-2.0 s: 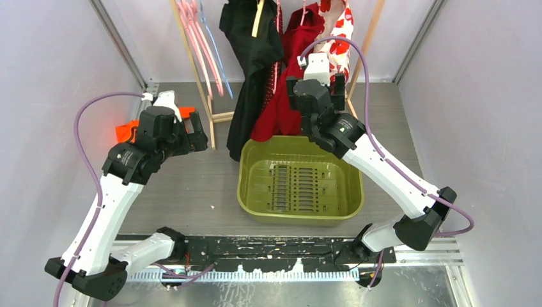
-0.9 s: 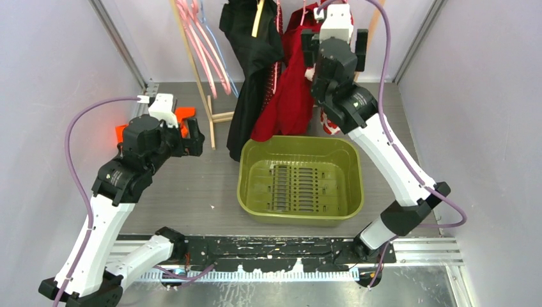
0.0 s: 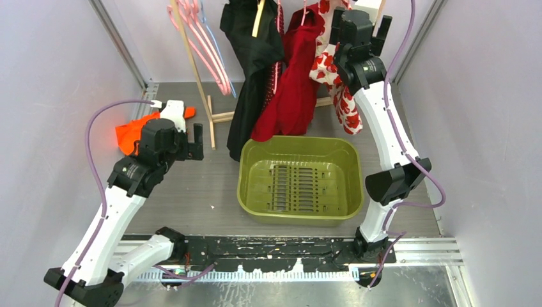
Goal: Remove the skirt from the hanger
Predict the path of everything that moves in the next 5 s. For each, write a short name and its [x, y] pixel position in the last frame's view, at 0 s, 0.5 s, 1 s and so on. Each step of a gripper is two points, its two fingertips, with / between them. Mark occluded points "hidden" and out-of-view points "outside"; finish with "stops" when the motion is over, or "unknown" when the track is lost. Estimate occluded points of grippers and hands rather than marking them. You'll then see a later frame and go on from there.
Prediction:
white skirt with red flowers: [337, 66] [340, 62] [342, 61] [334, 70] [329, 76] [330, 74] [331, 73] [329, 78] [335, 77] [334, 84] [330, 94]
robot's left gripper: [171, 141]/[201, 143] [171, 139]/[201, 142] [172, 140]/[201, 143] [172, 142]/[201, 144] [172, 142]/[201, 145] [173, 143]/[202, 146] [175, 142]/[203, 145] [177, 147]/[205, 150] [177, 151]/[205, 154] stops
robot's right gripper: [346, 30]/[377, 36] [339, 34]/[366, 39] [344, 39]/[355, 41] [338, 35]/[349, 38] [328, 31]/[339, 32] [334, 23]/[345, 24] [339, 17]/[351, 18] [315, 27]/[327, 25] [325, 35]/[327, 33] [333, 29]/[340, 25] [326, 34]/[347, 33]

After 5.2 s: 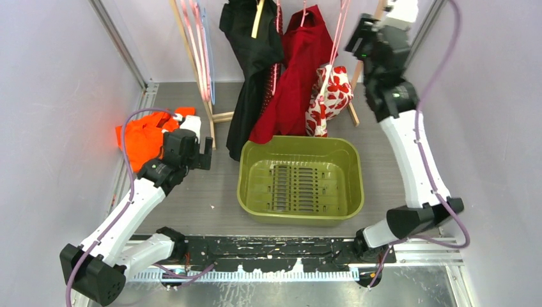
white skirt with red flowers: [329, 98] [329, 99] [328, 100] [328, 100] [327, 103] [327, 111] stops
pink hanger of the floral skirt: [336, 41] [335, 41] [336, 40] [336, 39] [335, 38] [335, 32] stops
robot's right gripper: [354, 32]/[375, 37] [340, 54]/[354, 63] [338, 50]/[351, 59] [322, 60]/[336, 67] [324, 63]/[340, 70] [319, 65]/[334, 70] [307, 71]/[326, 72] [318, 64]/[340, 65] [333, 53]/[360, 57] [339, 75]/[364, 82] [330, 100]/[353, 106]

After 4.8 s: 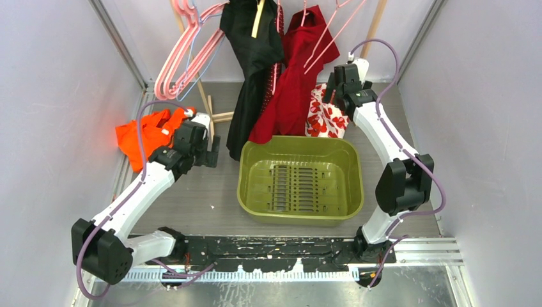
white skirt with red flowers: [327, 111] [327, 111] [328, 109] [328, 110] [327, 111] [330, 107] [340, 92] [352, 127] [343, 144] [311, 119] [312, 149]
robot's right gripper: [333, 99]/[355, 105] [317, 114]/[338, 118] [313, 120]/[331, 123] [322, 124]/[322, 124] [339, 108]/[339, 108] [345, 98]/[345, 98] [370, 46]/[370, 46] [365, 76]/[365, 76] [362, 74]/[362, 74] [338, 42]/[338, 42] [311, 110]/[311, 110]

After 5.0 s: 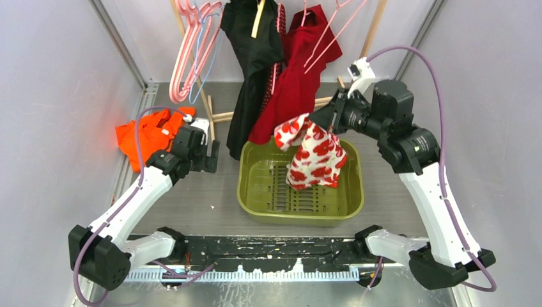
white skirt with red flowers: [313, 152] [313, 173] stops
robot's right gripper: [311, 115]/[311, 115] [318, 148]/[325, 147] [310, 76]/[321, 75] [287, 41]/[298, 40] [283, 28]/[296, 28] [291, 38]/[304, 38] [284, 30]/[298, 29] [293, 27]/[310, 27] [303, 34]/[318, 35] [309, 39]/[310, 39] [307, 38]/[309, 38]

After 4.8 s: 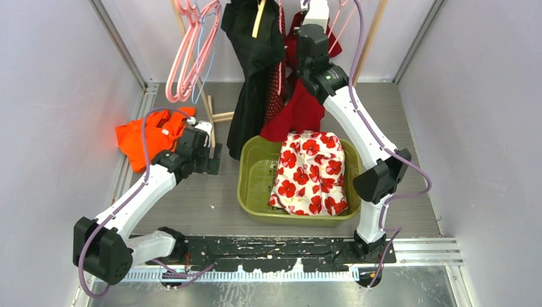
plain red skirt: [303, 79] [303, 79] [304, 79] [305, 73] [302, 69] [303, 65] [307, 79] [327, 116] [334, 147] [336, 157] [339, 161]
pink hanger of the red skirt: hidden hidden hidden [305, 27] [304, 25] [307, 20] [312, 30] [321, 51] [311, 79] [308, 86] [305, 89]
robot's left gripper: [190, 162]/[214, 166] [190, 162]/[214, 165] [189, 161]/[214, 165] [189, 161]/[214, 165] [189, 163]/[213, 167] [189, 163]/[213, 167] [189, 162]/[213, 166] [191, 126]/[217, 130] [226, 96]/[250, 103] [256, 107]/[278, 118] [258, 103]/[281, 112]
robot's right gripper: [308, 39]/[310, 39] [306, 33]/[308, 33] [308, 32]/[310, 32] [309, 30]/[310, 29] [311, 31]/[312, 31] [312, 29]/[314, 29] [314, 38]/[316, 38] [339, 70]/[342, 70] [324, 111]/[326, 110] [325, 113]/[327, 112] [323, 118]/[325, 118]

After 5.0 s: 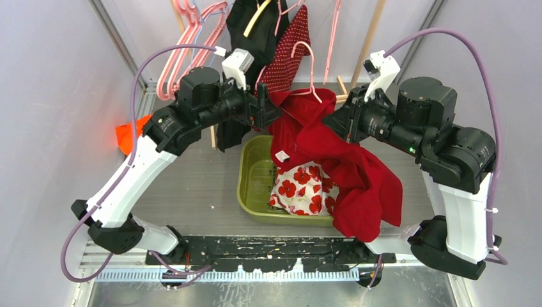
plain red skirt: [339, 161] [349, 165] [334, 168] [340, 176] [340, 176] [330, 170] [321, 163] [313, 169] [311, 170] [316, 175] [318, 175]
pink hanger of the red skirt: [305, 89] [318, 91] [312, 105] [320, 114] [317, 110] [305, 108] [292, 106] [290, 129] [301, 137] [310, 135] [307, 129]
robot's left gripper: [260, 102]/[282, 112] [270, 117]/[290, 126] [274, 103]/[275, 103] [273, 105]/[274, 105] [272, 109]/[273, 109] [254, 108]/[254, 108] [243, 109]/[244, 109] [245, 113]/[246, 114] [244, 115]/[245, 115] [260, 95]/[261, 96] [269, 96]/[269, 96]
robot's right gripper: [324, 119]/[325, 118] [338, 123]/[340, 122] [334, 145]/[336, 145] [345, 163]/[346, 162] [344, 153]/[346, 152] [340, 122]/[342, 121] [323, 127]/[328, 125] [316, 133]/[324, 130] [320, 122]/[320, 121] [334, 142]/[334, 142] [331, 137]/[331, 136]

